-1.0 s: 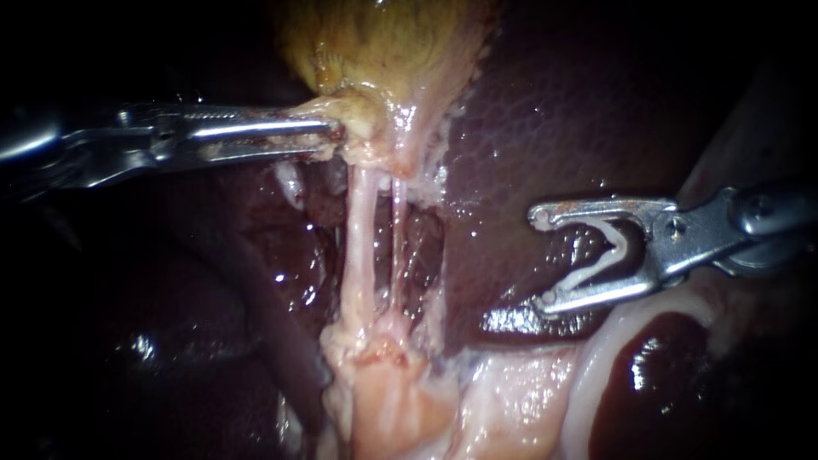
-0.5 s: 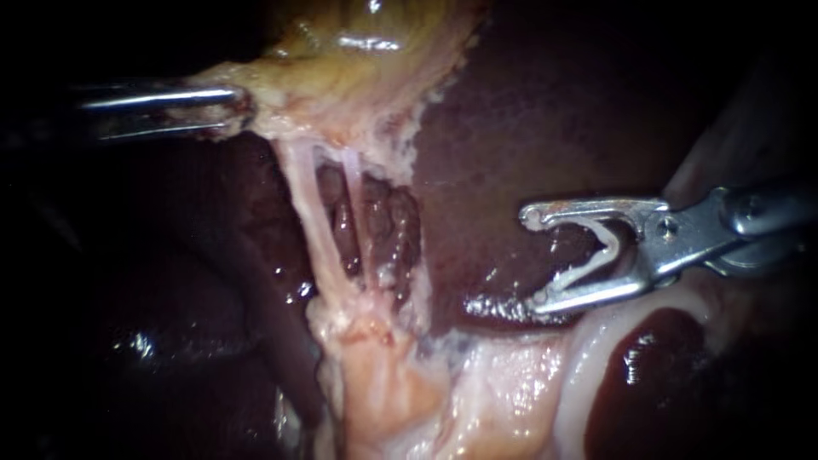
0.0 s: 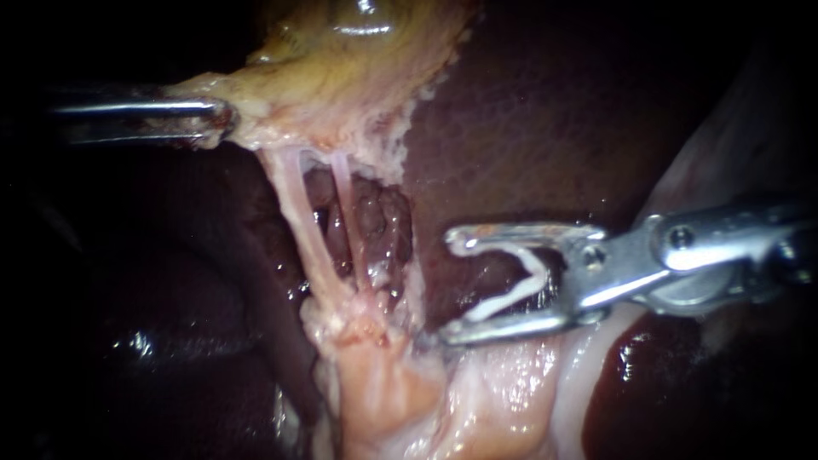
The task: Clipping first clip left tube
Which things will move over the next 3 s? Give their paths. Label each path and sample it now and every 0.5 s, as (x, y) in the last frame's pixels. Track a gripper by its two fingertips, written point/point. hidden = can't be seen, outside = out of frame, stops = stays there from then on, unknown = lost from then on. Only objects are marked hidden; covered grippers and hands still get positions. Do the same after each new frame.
white surgical clip: (507, 280) (389, 294) (370, 280) (341, 291) (313, 338) (308, 361) (304, 359)
thick pale tissue tube: (304, 230) (305, 233) (307, 233) (307, 238) (304, 253) (300, 266) (298, 267)
thin pink tissue tube: (351, 227) (354, 230) (355, 232) (355, 234) (355, 240) (355, 248) (354, 249)
left gripper: (236, 111)/(235, 128) (240, 114)/(239, 130) (244, 115)/(242, 132) (247, 117)/(246, 134) (250, 122)/(247, 138) stops
right gripper: (449, 239)/(436, 337) (340, 258)/(325, 348) (324, 245)/(313, 328) (297, 258)/(289, 338) (268, 307)/(262, 386) (263, 339)/(259, 392) (259, 346)/(257, 369)

